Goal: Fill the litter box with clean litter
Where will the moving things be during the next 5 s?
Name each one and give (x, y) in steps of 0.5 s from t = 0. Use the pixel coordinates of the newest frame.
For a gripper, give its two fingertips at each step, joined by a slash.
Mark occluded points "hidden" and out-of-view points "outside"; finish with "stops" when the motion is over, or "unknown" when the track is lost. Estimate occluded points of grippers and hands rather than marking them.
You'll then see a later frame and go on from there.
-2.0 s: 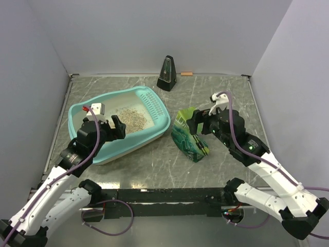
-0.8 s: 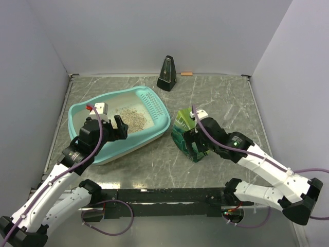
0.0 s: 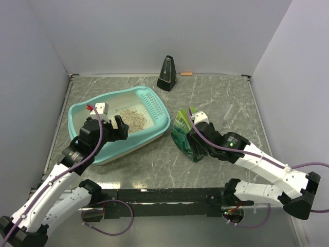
black bag clip: hidden hidden hidden (214, 115) (209, 115) (207, 120) (208, 121) (208, 121) (208, 121) (208, 121) hidden
robot's left gripper: (109, 127)/(127, 126) (109, 127)/(127, 126) (109, 127)/(127, 126) (110, 127)/(127, 126) (111, 127)/(129, 127) (112, 128)/(129, 128) (112, 128)/(130, 128) (114, 128)/(132, 129) stops
robot's right gripper: (195, 147)/(207, 141) (200, 143)/(200, 143) (216, 129)/(216, 129) (221, 111)/(222, 111) (211, 111)/(212, 112) (206, 115)/(212, 119) (208, 105)/(219, 111) (196, 107)/(206, 111) (191, 116)/(198, 118) (191, 117)/(191, 117) (187, 114)/(187, 114)

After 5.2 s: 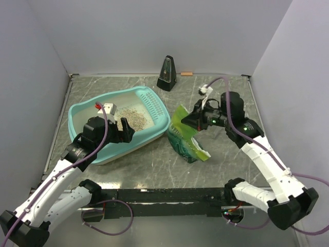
green litter bag: (187, 135) (178, 149) (170, 153) (158, 157) (153, 158) stops
robot's left gripper: (116, 129)/(133, 131) (115, 129)/(132, 130) (107, 128)/(125, 128) (105, 128)/(123, 128) (105, 128)/(123, 128) (101, 123)/(120, 123) (100, 124)/(117, 133) (118, 132)/(131, 144) (132, 138)/(139, 152) (134, 140)/(139, 154) (135, 141)/(139, 155)
robot's right gripper: (181, 120)/(181, 120) (168, 140)/(168, 140) (155, 142)/(155, 142) (141, 146)/(141, 146) (136, 147)/(136, 147) (151, 140)/(155, 118) (178, 109)/(193, 100) (161, 112)/(174, 106) (154, 107)/(167, 102) (143, 113)/(150, 108) (143, 117)/(146, 115)

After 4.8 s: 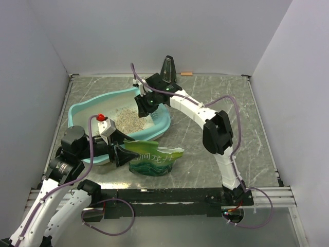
teal litter box: (119, 123) (119, 123) (143, 116) (165, 112) stops
clear plastic scoop: hidden hidden hidden (224, 122) (224, 122) (224, 122) (224, 122) (222, 125) (223, 127) (199, 128) (172, 128)
robot's left gripper: (134, 141)/(139, 154) (135, 141)/(140, 155) (135, 142)/(139, 157) (134, 143)/(138, 159) (132, 142)/(138, 158) (129, 139)/(137, 156) (121, 136)/(132, 153) (118, 132)/(131, 147) (113, 127)/(126, 142) (116, 110)/(131, 122) (126, 109)/(140, 117)
robot's right gripper: (140, 117)/(144, 114) (148, 116)/(148, 116) (170, 112)/(170, 112) (189, 112)/(190, 113) (199, 96)/(209, 98) (219, 126)/(229, 131) (217, 129)/(227, 134) (220, 126)/(222, 127) (222, 127)/(225, 128) (207, 113)/(211, 112) (187, 141)/(189, 137)

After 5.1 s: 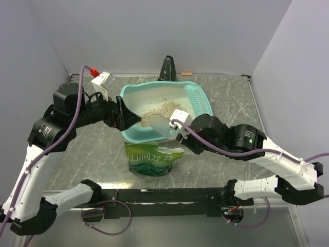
clear plastic scoop: (166, 128) (156, 128) (151, 129) (151, 128) (153, 125) (154, 120) (156, 118) (157, 118) stops
robot's left gripper: (127, 111)/(141, 119) (131, 118)/(143, 125) (138, 120)/(142, 123) (138, 124)/(138, 124) (130, 119)/(130, 120) (133, 114)/(133, 115) (137, 112)/(137, 113) (139, 111)/(139, 111) (139, 112)/(139, 112) (139, 111)/(139, 111) (137, 110)/(141, 115)
robot's right gripper: (185, 142)/(188, 137) (179, 139)/(181, 134) (170, 139)/(172, 134) (169, 141)/(177, 123) (164, 103)/(174, 94) (176, 108)/(176, 105) (180, 118)/(178, 113) (177, 120)/(174, 115) (176, 120)/(174, 117) (175, 122)/(173, 119) (175, 124)/(174, 122)

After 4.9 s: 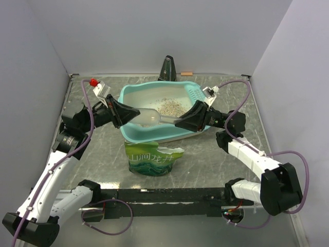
clear plastic scoop: (157, 118) (163, 112) (178, 121) (187, 135) (186, 144) (186, 148) (185, 149) (182, 150) (180, 153) (175, 152) (168, 147)
robot's left gripper: (139, 111)/(139, 112) (132, 115)/(140, 127) (132, 133)/(138, 148) (137, 142)/(139, 146) (138, 143)/(138, 143) (138, 143)/(138, 143) (138, 143)/(138, 143) (139, 145)/(139, 145) (139, 146)/(139, 146) (139, 148)/(139, 148) (136, 144)/(136, 144)
robot's right gripper: (175, 123)/(174, 121) (182, 120)/(182, 118) (194, 128)/(196, 126) (204, 144)/(206, 142) (202, 151)/(205, 149) (203, 153)/(205, 150) (203, 154)/(205, 151) (198, 154)/(200, 150) (196, 156)/(197, 151) (191, 157)/(191, 152) (180, 147)/(182, 144)

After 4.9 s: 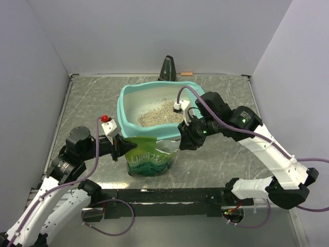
green litter bag: (150, 156) (148, 156) (148, 160) (149, 162) (149, 162) (148, 163) (148, 164) (150, 165) stops
clear plastic scoop: (169, 147) (166, 147) (165, 151) hidden hidden hidden hidden (168, 163) (170, 163) (173, 163) (175, 163)
robot's left gripper: (137, 145)/(137, 145) (132, 144)/(132, 144) (136, 151)/(136, 151) (146, 151)/(146, 151) (145, 151)/(145, 151) (144, 151)/(144, 151) (146, 153)/(146, 153) stops
robot's right gripper: (181, 147)/(183, 144) (179, 148)/(182, 145) (176, 150)/(179, 148) (175, 156)/(178, 155) (168, 159)/(171, 159) (164, 162)/(166, 162) (167, 164)/(169, 164) (175, 168)/(176, 168) (182, 169)/(183, 170) (188, 170)/(189, 171) (189, 170)/(190, 171)

